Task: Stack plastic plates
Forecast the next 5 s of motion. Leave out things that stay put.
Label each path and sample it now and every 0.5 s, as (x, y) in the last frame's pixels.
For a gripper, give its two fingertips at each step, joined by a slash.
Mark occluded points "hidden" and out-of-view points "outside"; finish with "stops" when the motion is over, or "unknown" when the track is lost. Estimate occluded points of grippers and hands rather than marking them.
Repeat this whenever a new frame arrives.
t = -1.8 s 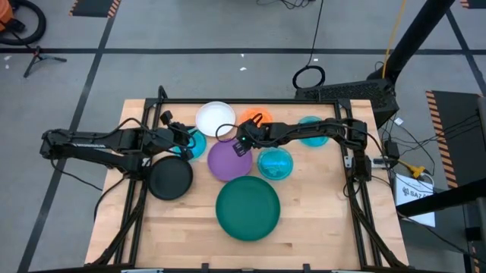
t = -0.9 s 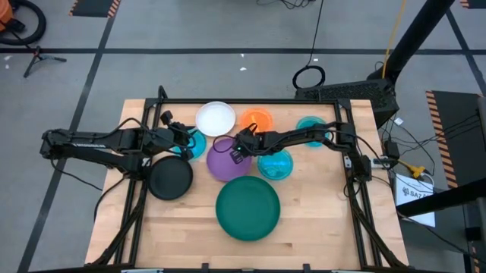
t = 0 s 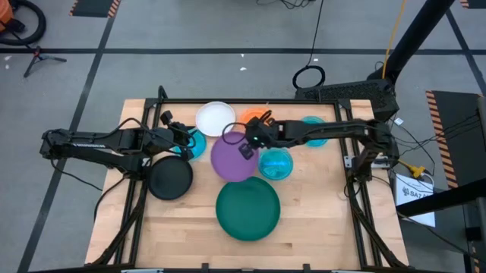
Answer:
purple plate: (235, 157) (255, 199) (248, 206) stops
robot's left gripper: (196, 127)/(197, 130) (196, 127)/(198, 130) (196, 126)/(198, 130) (201, 125)/(203, 129) (212, 125)/(214, 128) (210, 113)/(212, 115) (196, 111)/(198, 113) (196, 108)/(199, 110) (198, 105)/(204, 109) (201, 110)/(207, 115) (202, 111)/(205, 114)
robot's right gripper: (247, 138)/(248, 137) (258, 173)/(259, 173) (255, 176)/(257, 172) (265, 175)/(266, 168) (267, 154)/(268, 149) (273, 140)/(275, 135) stops

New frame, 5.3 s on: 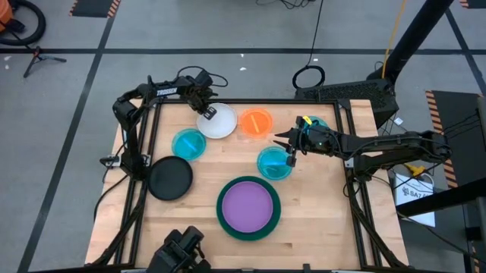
white plate: (216, 121) (216, 112) (225, 145) (234, 178) (241, 200) (245, 206) stops
black plate: (170, 178) (170, 178) (170, 178) (170, 178) (170, 178) (170, 178) (170, 178) (170, 178) (170, 178) (170, 178) (180, 182)
robot's left gripper: (203, 112)/(203, 112) (203, 99)/(203, 99) (223, 120)/(223, 120) (234, 160)/(234, 161) (233, 175)/(234, 178) (216, 173)/(217, 176) (189, 178)/(189, 181) (184, 182)/(185, 185) (184, 187)/(185, 193) (183, 187)/(186, 196) (185, 196)/(185, 197)

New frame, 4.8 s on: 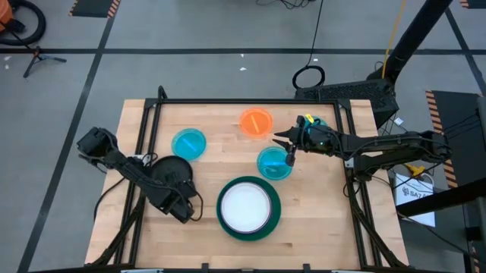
black plate: (170, 178) (196, 188) (222, 198) (237, 203) (243, 206) stops
translucent teal plate: (189, 144) (192, 134) (195, 123) (196, 119) stops
robot's left gripper: (185, 189)/(186, 195) (183, 203)/(183, 203) (220, 213)/(219, 214) (227, 225)/(226, 227) (229, 221)/(225, 228) (230, 207)/(226, 213) (219, 185)/(219, 185) (214, 143)/(214, 143) (212, 138)/(212, 138) stops
robot's right gripper: (273, 138)/(274, 134) (272, 138)/(274, 133) (272, 138)/(274, 133) (272, 138)/(274, 134) (272, 138)/(274, 134) (273, 138)/(275, 133) (280, 140)/(282, 137) (292, 150)/(296, 148) (294, 162)/(297, 160) (291, 158)/(296, 157) (287, 156)/(292, 155)

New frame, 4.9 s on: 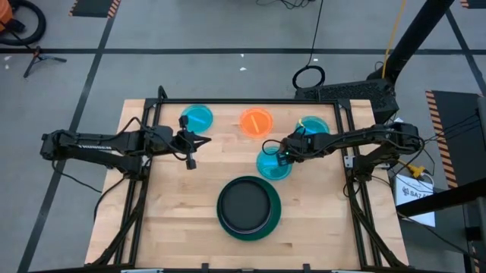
translucent teal plate: (274, 163) (273, 163) (272, 164) (271, 164) (268, 157) (266, 150) (264, 157) (262, 186) (254, 195) (247, 205) (244, 209)
robot's right gripper: (286, 156)/(292, 155) (286, 156)/(292, 155) (282, 157)/(287, 156) (283, 156)/(285, 156) (284, 155)/(284, 154) (283, 145)/(284, 145) (275, 142)/(275, 142) (270, 169)/(270, 169) (260, 181)/(261, 179) (271, 159)/(275, 155) (295, 140)/(300, 138)

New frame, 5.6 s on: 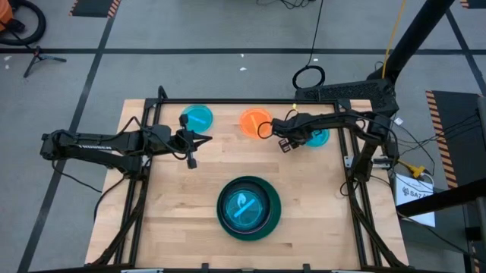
translucent teal plate: (312, 131) (312, 132) (307, 132) (289, 133) (263, 152) (254, 169) (248, 184) (251, 185) (259, 169) (263, 159) (267, 151)
robot's right gripper: (298, 141)/(303, 138) (300, 140)/(301, 139) (297, 138)/(297, 138) (278, 138)/(278, 138) (262, 162)/(262, 162) (258, 174)/(258, 174) (250, 194)/(250, 194) (251, 201)/(251, 199) (250, 190)/(251, 185) (265, 160)/(267, 156) (283, 144)/(287, 139)

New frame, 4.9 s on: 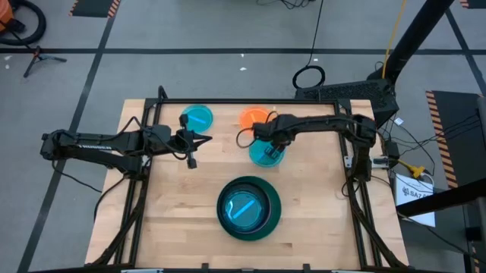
translucent teal plate: (267, 151) (267, 151) (266, 151) (266, 151) (264, 151) (258, 148) (250, 153) (254, 183) (250, 198) (243, 208) (243, 208)
robot's left gripper: (213, 138)/(213, 138) (213, 138)/(213, 138) (213, 138)/(213, 138) (213, 138)/(213, 138) (213, 138)/(213, 138) (213, 138)/(213, 138) (213, 137)/(213, 137) (213, 137)/(213, 137) (213, 137)/(213, 137) (214, 135)/(214, 135) (235, 126)/(235, 126)
robot's right gripper: (282, 144)/(286, 139) (281, 146)/(286, 143) (278, 147)/(283, 145) (279, 146)/(282, 145) (278, 144)/(278, 144) (272, 140)/(272, 140) (262, 133)/(262, 133) (262, 174)/(262, 174) (262, 176)/(263, 174) (266, 178)/(266, 173) (281, 167)/(281, 162)

